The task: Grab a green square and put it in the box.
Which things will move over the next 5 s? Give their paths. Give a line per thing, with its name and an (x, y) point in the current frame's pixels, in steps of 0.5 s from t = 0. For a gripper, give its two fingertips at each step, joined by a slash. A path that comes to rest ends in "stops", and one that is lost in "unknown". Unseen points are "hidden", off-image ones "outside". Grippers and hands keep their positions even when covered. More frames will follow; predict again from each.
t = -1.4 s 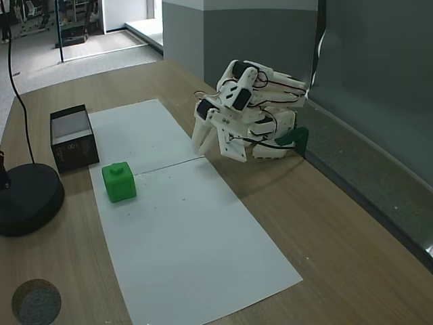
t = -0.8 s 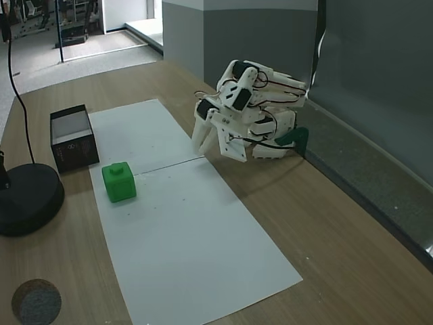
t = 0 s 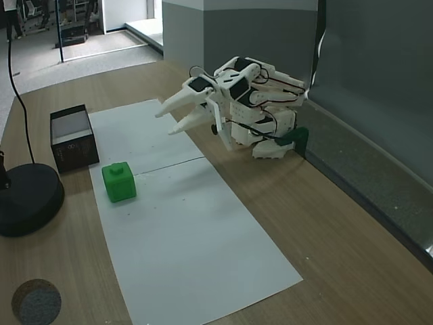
green cube: (119, 182) (119, 182) (119, 182) (120, 182) (110, 162) (81, 103) (70, 112) (70, 140) stops
gripper: (167, 134)/(156, 118) (164, 139)/(137, 124) (152, 169)/(109, 173) (135, 182)/(93, 186) (129, 179)/(111, 180) (77, 70)/(66, 58) (76, 120)/(65, 111) (75, 125)/(55, 112) (86, 67)/(86, 67) (174, 22)/(174, 22) (189, 63)/(189, 63)

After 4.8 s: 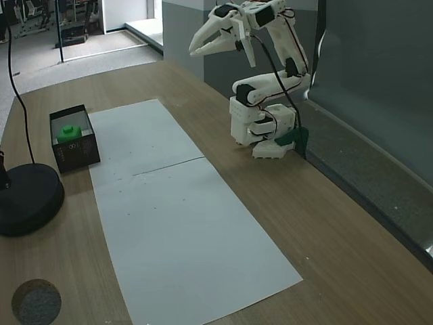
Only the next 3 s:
gripper: (189, 53)/(189, 53) (174, 82)/(174, 81) (168, 114)/(168, 114) (179, 139)/(179, 139) (193, 149)/(193, 149) (191, 145)/(191, 145) (192, 146)/(192, 146)

